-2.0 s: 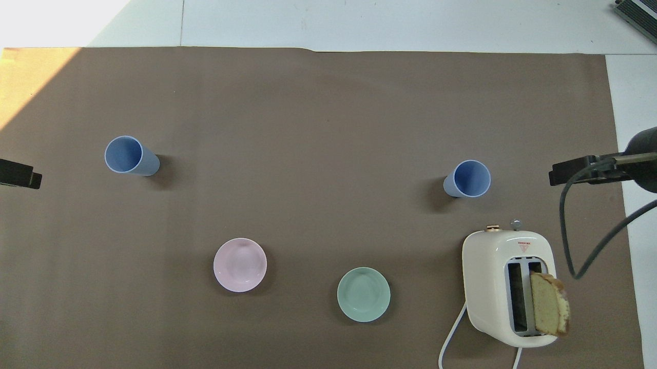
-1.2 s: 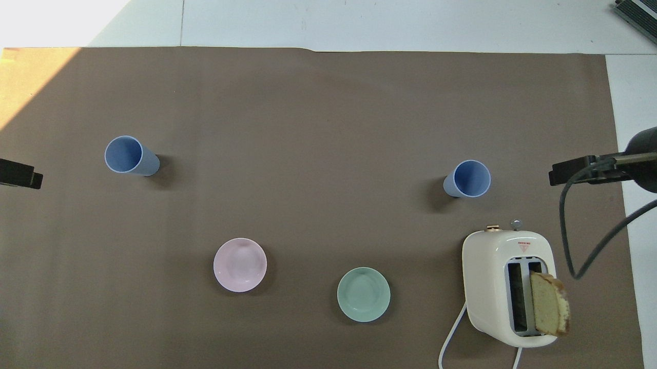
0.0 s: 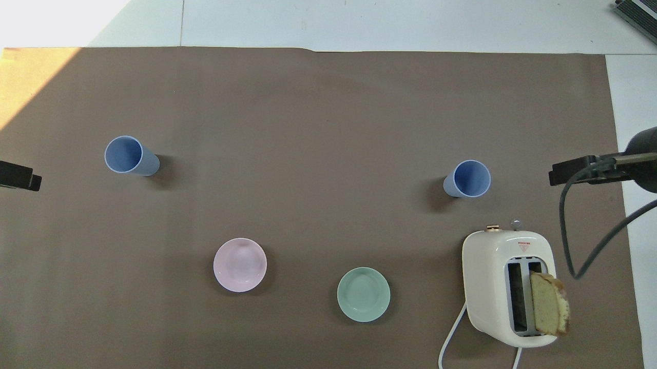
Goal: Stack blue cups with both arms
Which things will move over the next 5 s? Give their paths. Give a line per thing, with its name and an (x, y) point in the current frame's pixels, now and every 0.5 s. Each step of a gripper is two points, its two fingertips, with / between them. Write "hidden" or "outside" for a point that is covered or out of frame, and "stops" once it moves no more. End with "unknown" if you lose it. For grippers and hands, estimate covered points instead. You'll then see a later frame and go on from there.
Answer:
robot's left gripper: (31, 182)/outside (32, 182)/outside (31, 184)/outside (31, 184)/outside (31, 184)/outside (31, 185)/outside (32, 186)/outside (32, 186)/outside (33, 187)/outside (48, 187)/outside (78, 177)/(26, 169)

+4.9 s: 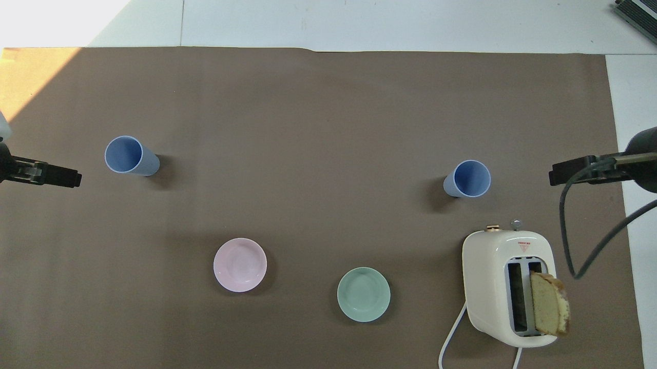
blue cup: (131, 156) (131, 156) (131, 156) (131, 156) (132, 156) (136, 157) (185, 159) (266, 178) (317, 196) stops
robot's left gripper: (73, 178)/(20, 170) (81, 174)/(31, 166) (102, 166)/(58, 160) (115, 155)/(77, 151) (114, 152)/(95, 150) (118, 158)/(116, 158) (155, 155)/(154, 154) (252, 178)/(250, 178) (301, 195)/(300, 195) (311, 191)/(285, 195) (270, 178)/(230, 183)

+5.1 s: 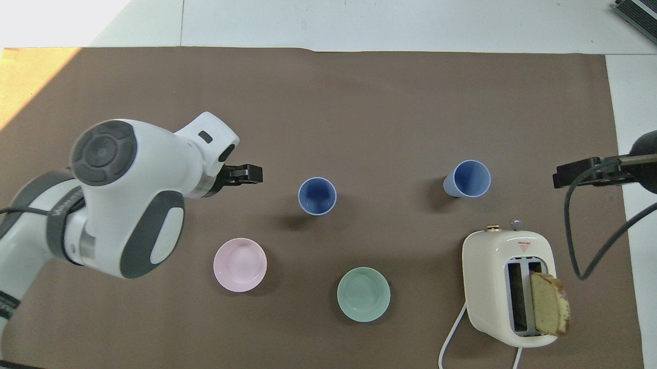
blue cup: (467, 179) (467, 179) (467, 179) (467, 179) (467, 179) (467, 179) (465, 173) (413, 164) (349, 173) (320, 181) (319, 187)
robot's left gripper: (250, 177)/(207, 181) (137, 172)/(88, 170) (60, 164)/(2, 161) (59, 158)/(0, 155) (59, 170)/(1, 167) stops
robot's right gripper: (616, 178)/(558, 181) (615, 178)/(557, 181) (570, 179)/(521, 181) (529, 180)/(488, 181) (508, 181)/(471, 182) (491, 182)/(476, 182) (483, 176)/(481, 176) (438, 165)/(435, 165) (354, 183)/(352, 183) (338, 186)/(336, 186) (342, 193)/(340, 192)

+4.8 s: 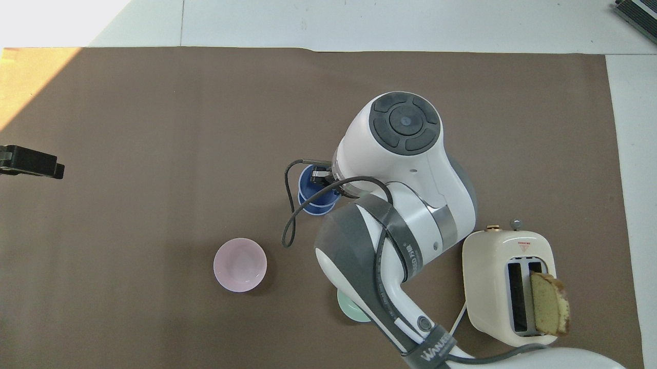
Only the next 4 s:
robot's right gripper: (341, 191)/(338, 190) (341, 196)/(339, 195) (336, 199)/(334, 199) (344, 201)/(318, 197) (374, 177)/(330, 170) (469, 157)/(415, 149) (563, 157)/(505, 156) (572, 159)/(517, 157) (583, 157)/(527, 159)

